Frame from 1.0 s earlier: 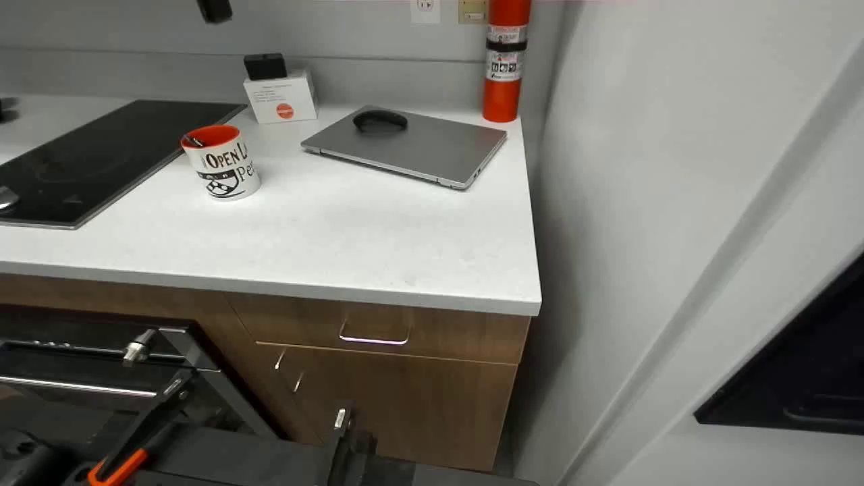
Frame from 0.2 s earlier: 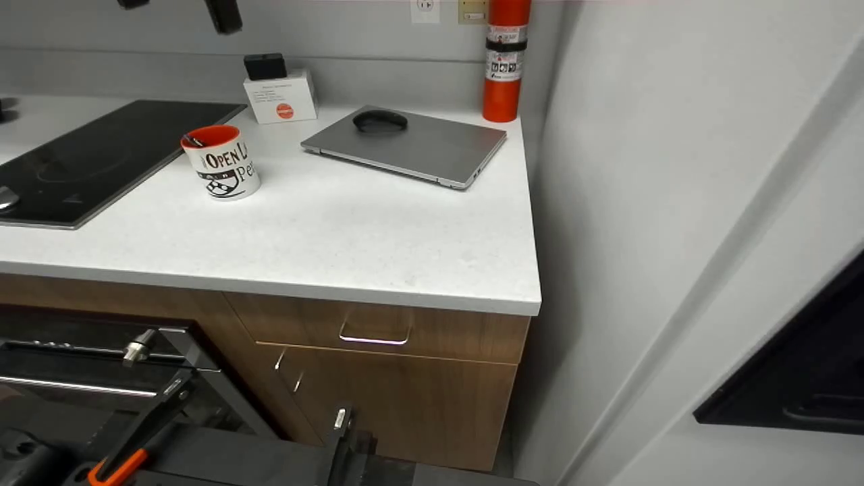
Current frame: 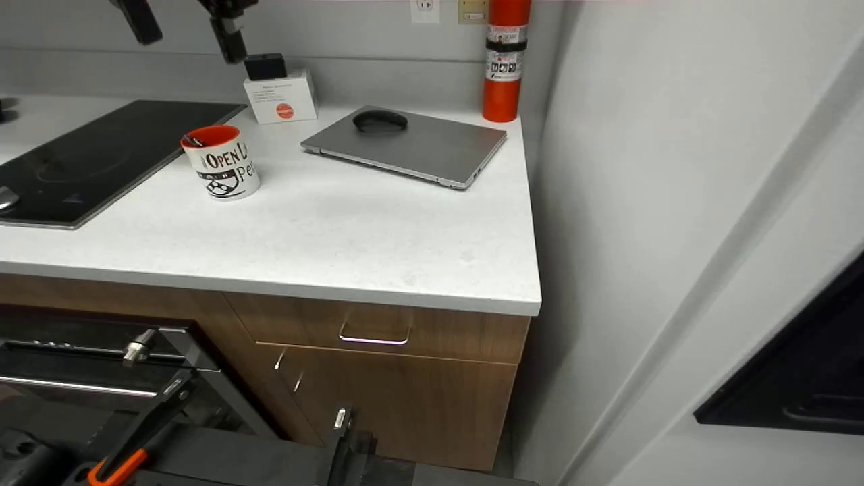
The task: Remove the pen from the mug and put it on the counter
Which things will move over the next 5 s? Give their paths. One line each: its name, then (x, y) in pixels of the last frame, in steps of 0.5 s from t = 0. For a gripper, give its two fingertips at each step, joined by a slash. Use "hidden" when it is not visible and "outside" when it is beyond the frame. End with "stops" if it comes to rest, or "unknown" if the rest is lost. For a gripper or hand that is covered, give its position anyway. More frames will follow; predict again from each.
black pen: (215, 162) (215, 162) (215, 162) (215, 162) (215, 162) (215, 162) (213, 162) (214, 157) (202, 122) (193, 100) (249, 148)
black robot gripper: (151, 40)/(236, 61) (135, 72)/(211, 84) (138, 73)/(212, 85) (135, 98)/(207, 109) (132, 123)/(203, 132) (150, 133)/(203, 142) (177, 142)/(189, 144) (181, 135)/(188, 136) (165, 96)/(174, 97) (151, 79)/(162, 77) (213, 134)/(222, 131)

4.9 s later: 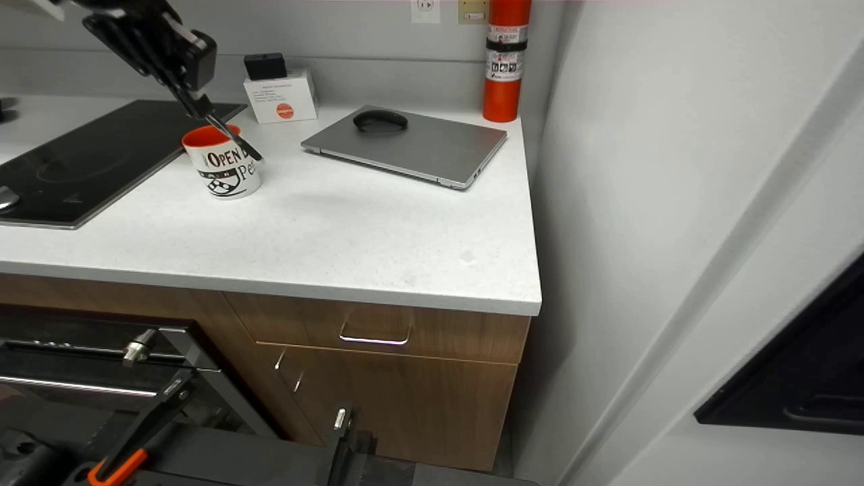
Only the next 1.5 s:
black pen: (234, 136) (291, 182) (300, 207) (298, 208)
black robot gripper: (197, 116)/(207, 113) (255, 182)/(264, 181) (261, 203)/(275, 207) (259, 171)/(299, 188)

